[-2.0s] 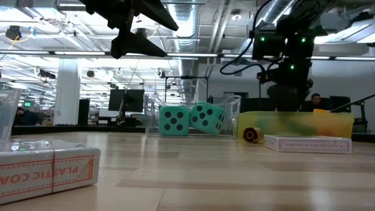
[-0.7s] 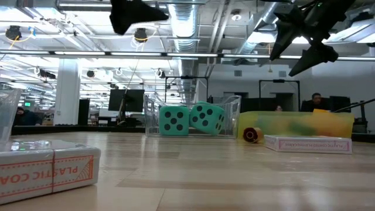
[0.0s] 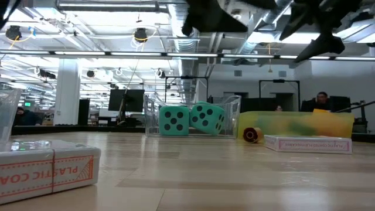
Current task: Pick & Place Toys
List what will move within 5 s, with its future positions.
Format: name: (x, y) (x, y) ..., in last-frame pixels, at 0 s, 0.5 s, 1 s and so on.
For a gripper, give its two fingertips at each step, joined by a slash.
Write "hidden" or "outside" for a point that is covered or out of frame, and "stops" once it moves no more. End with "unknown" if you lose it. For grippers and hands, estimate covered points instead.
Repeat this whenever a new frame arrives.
small brown cylindrical toy: (253, 135) (253, 135) (253, 135) (253, 135) (253, 135) (253, 135) (262, 96) (271, 58) (277, 35) hidden (248, 4)
robot's left gripper: (246, 25)/(272, 1) (245, 82)/(275, 82) (247, 100)/(272, 97) (247, 112)/(273, 111) (243, 123)/(267, 124) (241, 131)/(265, 133) (249, 135)/(260, 135) (268, 101)/(281, 98) (265, 10)/(274, 6) outside (245, 0)/outside
robot's right gripper: (279, 43)/(294, 62) (288, 31)/(299, 53) (289, 33)/(301, 54) (290, 34)/(301, 55) (292, 37)/(303, 57) (293, 37)/(304, 57) (293, 37)/(304, 57) (293, 36)/(306, 58) outside/(277, 24) outside/(244, 13) outside/(245, 9)

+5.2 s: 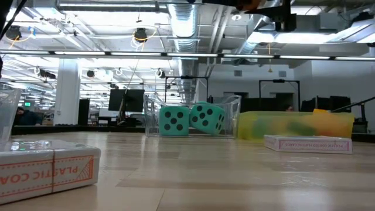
small brown cylindrical toy: (248, 4) (246, 3) (244, 3) hidden (273, 64) (272, 92) (265, 98) (258, 104) (253, 109) hidden hidden
robot's left gripper: (241, 3)/(249, 0) (238, 5)/(245, 2) (237, 5)/(245, 2) (221, 20)/(235, 20) (183, 35)/(193, 34) (182, 28)/(189, 27) (182, 26)/(189, 24) (183, 25)/(190, 23) (183, 25)/(190, 23) (183, 25)/(190, 22) (187, 17)/(193, 12)
robot's right gripper: outside/(245, 11) outside/(246, 12) outside/(244, 6) outside/(247, 4) (280, 69)/(288, 75) (263, 93)/(270, 97) (249, 107)/(256, 111) (247, 106)/(255, 110) (246, 105)/(256, 111) (240, 87)/(251, 96) (242, 40)/(249, 53)

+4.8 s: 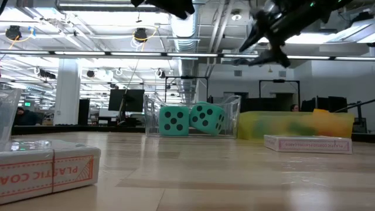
pink playing card box: (308, 144) (308, 144) (308, 144) (308, 144) (308, 144) (308, 144) (308, 144) (316, 138) (329, 128) stops
robot's left gripper: (186, 19)/(192, 14) (189, 12)/(196, 6) outside (180, 4)/outside (174, 7)/outside (175, 8)/outside (175, 8)/outside (188, 8)/outside (193, 6)/outside stops
robot's right gripper: (238, 54)/(246, 66) (247, 26)/(254, 41) outside outside outside (305, 71)/(305, 91) (317, 130)/(309, 130) (317, 151)/(301, 142) (314, 153)/(300, 142) (293, 130)/(292, 128) (334, 109)/(324, 114)

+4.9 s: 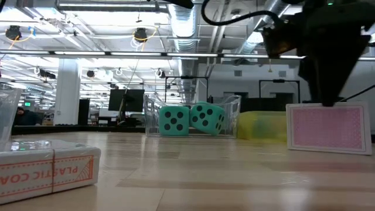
pink playing card box: (329, 128) (329, 128) (329, 128) (328, 128) (300, 91) (253, 51) (204, 24) (191, 12) (189, 6) (190, 5) (190, 9)
robot's left gripper: (192, 6)/outside (193, 6)/outside (193, 5)/outside (193, 5)/outside (192, 6)/outside (195, 3)/outside outside outside (195, 1)/outside outside (186, 5)/outside
robot's right gripper: (323, 109)/(316, 114) (367, 127)/(352, 124) (360, 126)/(347, 124) (360, 126)/(351, 125) (330, 94)/(328, 97) (268, 47)/(267, 52) (222, 31)/(221, 36) (213, 17)/(213, 22) (212, 10)/(211, 15) (216, 9)/(215, 15) (216, 18)/(214, 23)

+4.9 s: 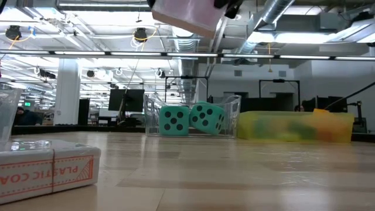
pink playing card box: (190, 9) (190, 10) (186, 15) (160, 38) (138, 75) (124, 116) (119, 122) (116, 123) stops
robot's left gripper: (188, 3)/outside outside outside outside (138, 63)/(137, 60) (117, 104)/(115, 103) (99, 124)/(93, 123) (95, 126)/(85, 124) (73, 127)/(55, 122) (136, 51)/(129, 38) (133, 80)/(126, 73)
robot's right gripper: (216, 14)/(214, 20) (216, 17)/(214, 22) (217, 11)/(213, 23) outside/(214, 26) outside/(226, 22) outside outside outside outside outside outside

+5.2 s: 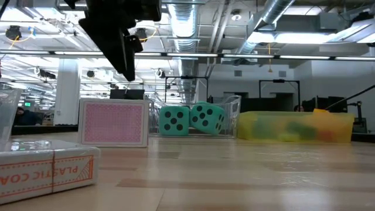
robot's left gripper: (132, 81)/(125, 74) (131, 100)/(122, 95) (119, 115)/(111, 112) (118, 117)/(116, 116) (68, 61)/(65, 58) outside outside outside outside outside outside

